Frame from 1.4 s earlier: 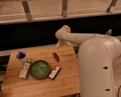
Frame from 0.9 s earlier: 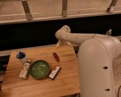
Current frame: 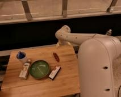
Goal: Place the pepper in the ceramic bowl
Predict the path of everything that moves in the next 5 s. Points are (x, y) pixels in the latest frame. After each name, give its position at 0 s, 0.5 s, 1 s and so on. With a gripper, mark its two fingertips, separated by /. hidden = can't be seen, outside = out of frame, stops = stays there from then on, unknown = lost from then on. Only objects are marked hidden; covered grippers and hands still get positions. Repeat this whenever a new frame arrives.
dark red pepper: (56, 57) (56, 57) (56, 57) (56, 57) (56, 57) (56, 57) (56, 57) (57, 56) (57, 52) (54, 52) (49, 57)
robot's right gripper: (57, 48)/(69, 46) (57, 48)/(68, 46) (52, 51)/(63, 47) (51, 54)/(61, 50) (50, 56)/(60, 53) (50, 58)/(60, 55) (53, 58)/(59, 56) (56, 57)/(57, 56) (56, 52)/(57, 52) (54, 49)/(54, 49) (48, 54)/(48, 54)

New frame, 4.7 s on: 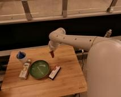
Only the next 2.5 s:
dark red pepper: (52, 53) (47, 59) (46, 60) (45, 61) (43, 64) (40, 67)
robot's right gripper: (51, 51)/(52, 51) (46, 56)/(46, 56) (44, 58)/(44, 58) (43, 59)/(44, 59) (38, 65)/(39, 64) (36, 68)/(40, 65)

